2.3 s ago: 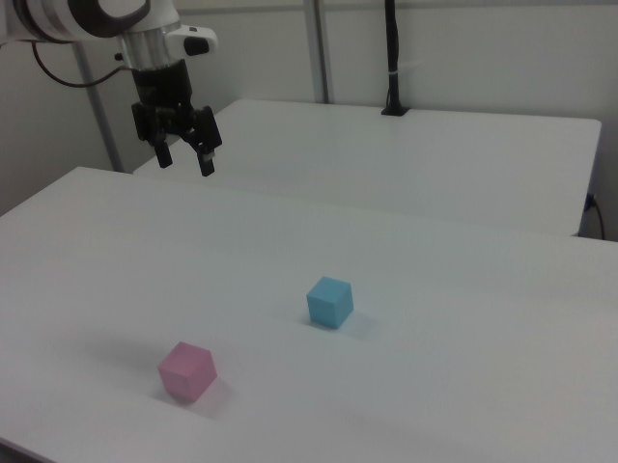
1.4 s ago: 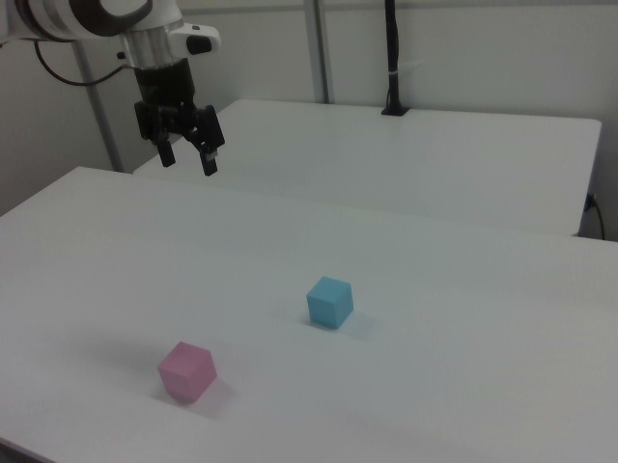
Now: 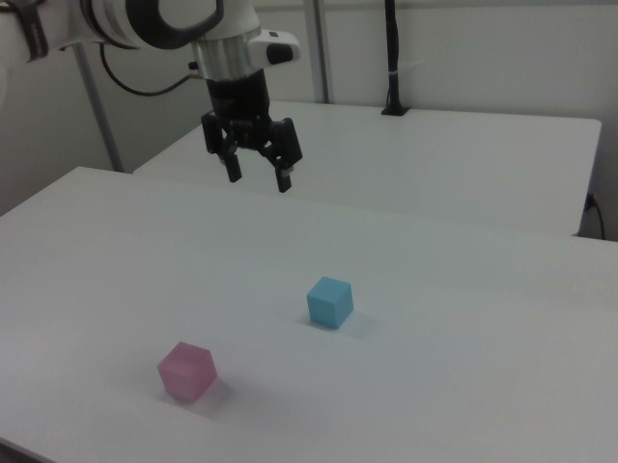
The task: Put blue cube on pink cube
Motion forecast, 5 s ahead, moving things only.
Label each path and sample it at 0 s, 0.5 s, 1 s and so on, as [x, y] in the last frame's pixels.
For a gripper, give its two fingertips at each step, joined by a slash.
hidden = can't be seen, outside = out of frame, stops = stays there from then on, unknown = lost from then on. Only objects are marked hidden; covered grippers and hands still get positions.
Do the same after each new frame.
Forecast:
blue cube: [330, 302] [330, 302] [330, 302] [330, 302] [330, 302] [330, 303] [330, 293] [305, 280] [255, 265] [206, 251] [175, 261]
gripper: [283, 190]/[237, 181] [307, 202]/[262, 193] [331, 245]/[289, 236] [342, 287]/[305, 276] [346, 303]/[309, 291] [346, 308]/[309, 296] [340, 308]/[317, 300] [334, 251]/[309, 244] [321, 207]/[295, 201] [249, 229]/[222, 222] [170, 270]/[140, 264]

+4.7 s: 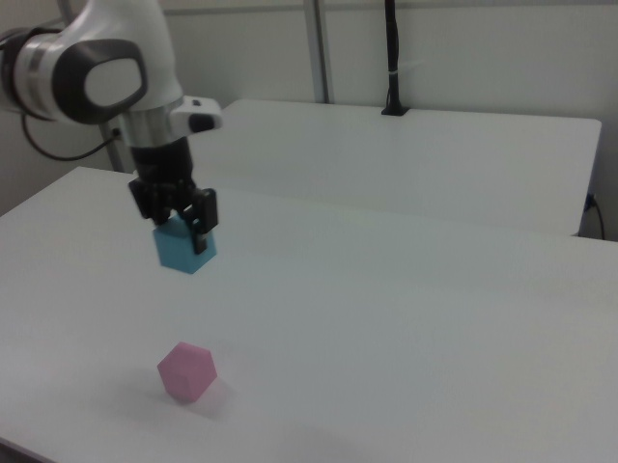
blue cube: [184, 244] [168, 275] [163, 306] [172, 327] [181, 334] [181, 338] [181, 343] stops
gripper: [203, 250]/[175, 243] [170, 282]/[139, 279] [179, 316]/[149, 311] [186, 334]/[158, 327] [196, 341]/[170, 335] [198, 350]/[172, 343] [195, 350]/[171, 343] [192, 350]/[167, 343] [196, 347]/[157, 336] [179, 268]/[139, 259] [182, 202]/[142, 195]

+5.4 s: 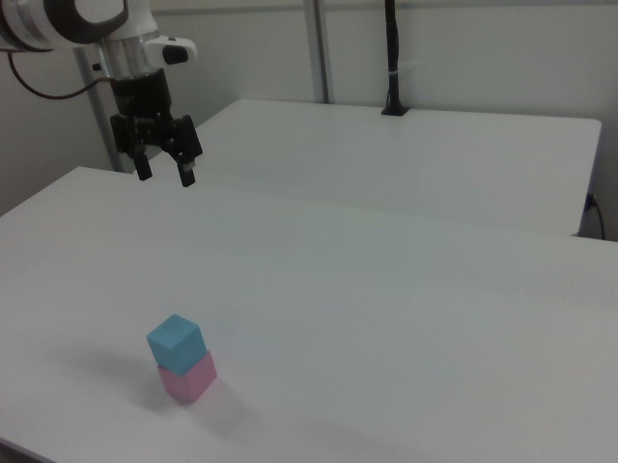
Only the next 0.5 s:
gripper: [187, 185]/[147, 179] [193, 172]/[155, 166]

